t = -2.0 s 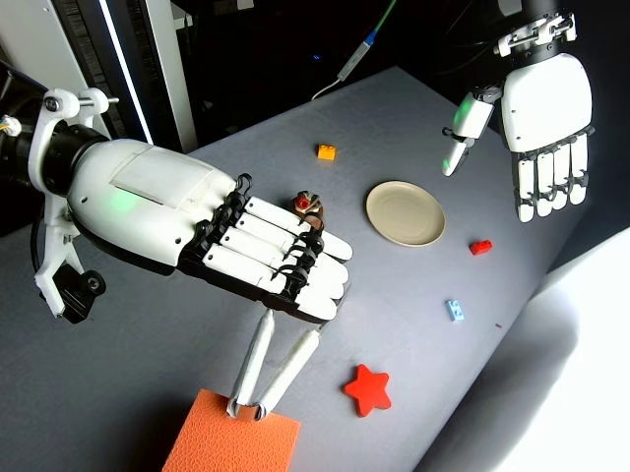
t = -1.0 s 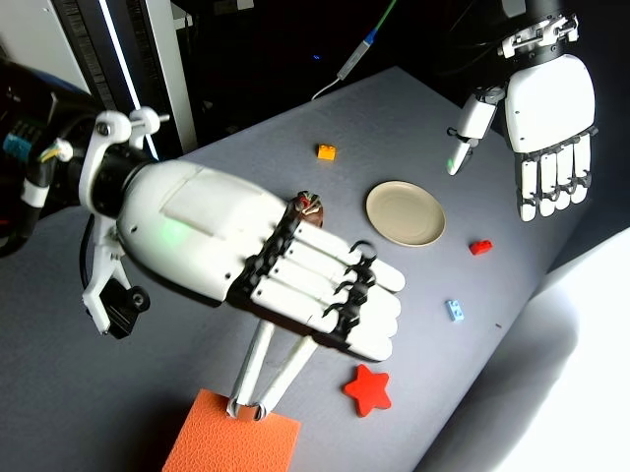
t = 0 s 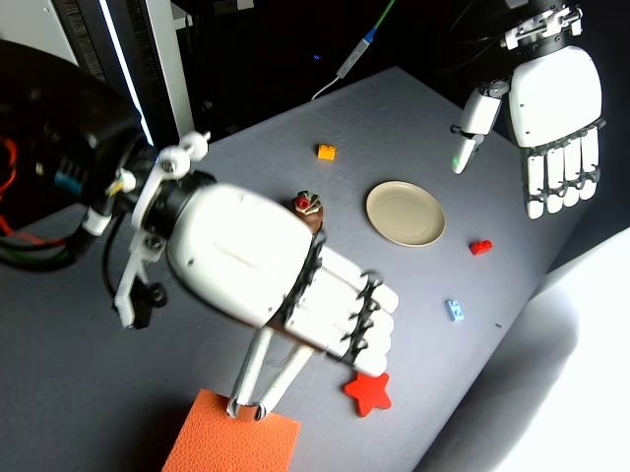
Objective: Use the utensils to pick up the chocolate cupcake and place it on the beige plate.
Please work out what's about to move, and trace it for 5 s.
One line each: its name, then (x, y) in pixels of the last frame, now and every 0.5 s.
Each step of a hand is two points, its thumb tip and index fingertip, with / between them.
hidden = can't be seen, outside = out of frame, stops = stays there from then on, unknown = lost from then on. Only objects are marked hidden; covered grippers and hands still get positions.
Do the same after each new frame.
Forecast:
left robot hand: (287, 283)/(396, 305) (281, 300)/(377, 328) (293, 293)/(396, 329) (310, 270)/(421, 295) (300, 248)/(408, 266) (293, 252)/(397, 266) (287, 276)/(382, 289) (280, 300)/(367, 311) (277, 320)/(360, 330) (274, 328)/(353, 339) (264, 342)/(341, 358)
right robot hand: (457, 172)/(534, 217) (456, 168)/(531, 213) (444, 170)/(513, 213) (437, 171)/(505, 214) (430, 169)/(498, 215) (420, 165)/(486, 212) stops

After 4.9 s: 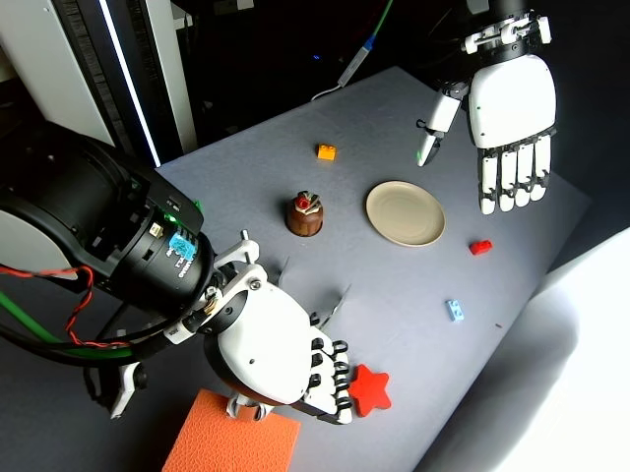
white-handled metal tongs: (281, 351) (281, 351) (281, 351) (281, 351) (281, 351) (279, 348) (276, 346) (271, 346) (276, 342) (276, 337) (276, 336)
left robot hand: (264, 342)/(340, 358) (266, 342)/(345, 359) (268, 341)/(348, 360) (268, 341)/(345, 359) (268, 341)/(340, 358) (267, 339)/(324, 354) (265, 338)/(312, 351) (260, 338)/(303, 350) (266, 332)/(309, 345) (266, 327)/(307, 340) (266, 327)/(307, 340)

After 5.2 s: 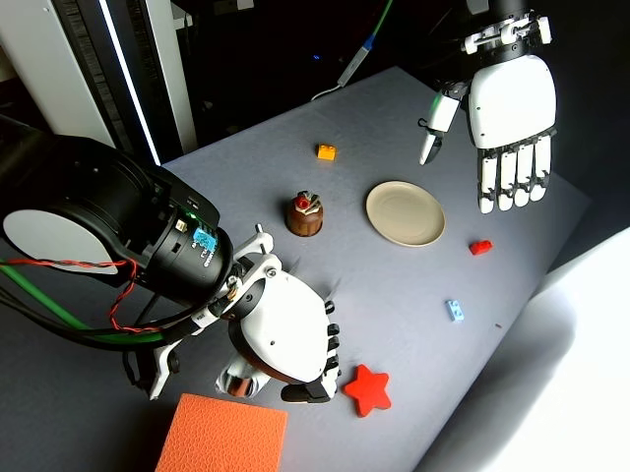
white-handled metal tongs: (276, 335) (275, 336) (277, 335) (278, 329) (280, 315) (291, 300) (298, 271) (298, 241) (293, 227) (289, 225) (288, 230)
left robot hand: (266, 326)/(307, 339) (266, 326)/(306, 339) (267, 325)/(307, 338) (267, 319)/(308, 332) (269, 306)/(309, 318) (281, 290)/(322, 303) (288, 260)/(331, 272) (287, 229)/(331, 241) (282, 217)/(324, 229) (279, 217)/(319, 228) (277, 222)/(317, 233)

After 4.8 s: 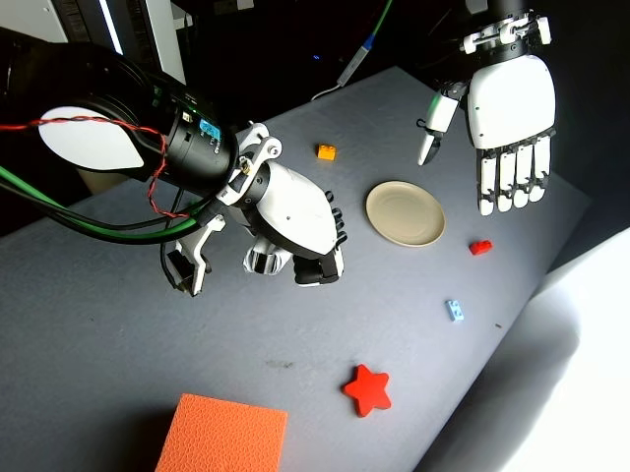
white-handled metal tongs: (288, 225) (287, 236) (287, 242) (290, 239) (290, 239) (293, 241) (298, 245) (299, 246) stops
left robot hand: (278, 217)/(318, 228) (276, 229)/(315, 239) (276, 235)/(315, 245) (280, 232)/(318, 242) (280, 232)/(318, 242) (282, 234)/(318, 242) (287, 241)/(316, 240) stops

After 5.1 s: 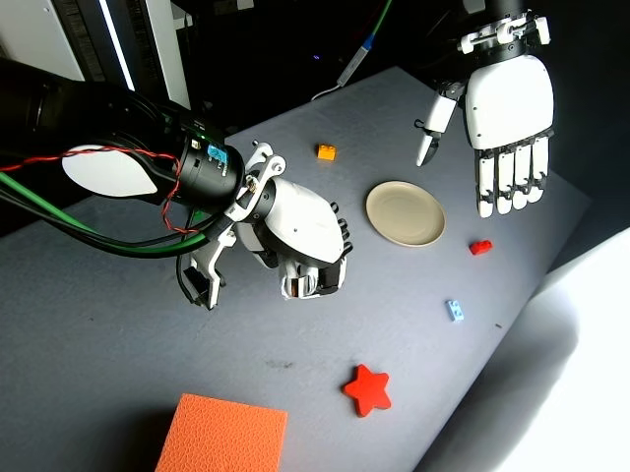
white-handled metal tongs: (304, 246) (341, 241) (400, 233) (427, 235) (437, 224) (441, 227) (437, 229) (451, 233) (406, 253) (341, 265) (311, 274)
left robot hand: (292, 242)/(322, 240) (329, 236)/(360, 233) (388, 229)/(420, 224) (416, 232)/(447, 225) (426, 223)/(455, 215) (430, 226)/(458, 217) (423, 228)/(456, 219) (436, 231)/(472, 221) (391, 249)/(427, 244) (326, 260)/(362, 257) (297, 269)/(332, 267)

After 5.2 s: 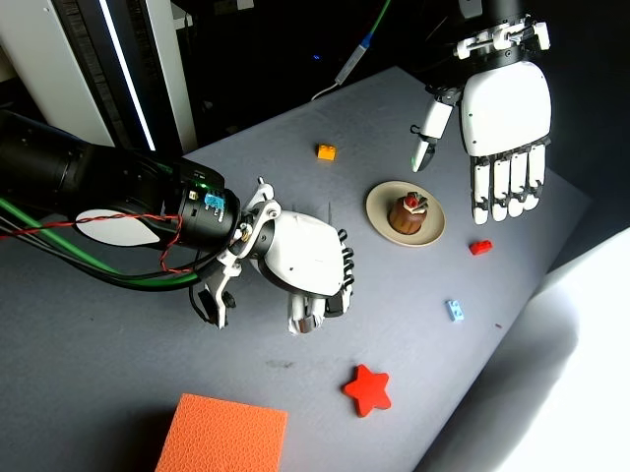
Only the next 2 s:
left robot hand: (294, 272)/(329, 270) (291, 273)/(345, 276) (289, 271)/(360, 277) (274, 269)/(349, 277) (241, 261)/(321, 277)

